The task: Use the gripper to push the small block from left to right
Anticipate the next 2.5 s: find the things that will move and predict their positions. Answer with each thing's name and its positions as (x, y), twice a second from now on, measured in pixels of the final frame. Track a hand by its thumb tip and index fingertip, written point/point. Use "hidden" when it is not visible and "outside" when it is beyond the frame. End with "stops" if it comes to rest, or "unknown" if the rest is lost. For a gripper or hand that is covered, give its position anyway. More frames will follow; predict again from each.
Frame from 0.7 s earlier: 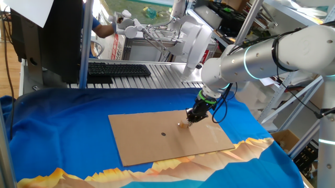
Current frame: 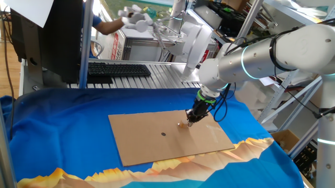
human hand on the right: (130, 16)/(134, 15) (134, 17)/(138, 16) (133, 16)/(136, 15) (132, 16)/(136, 14) (136, 13)/(140, 11) (138, 12)/(141, 10)

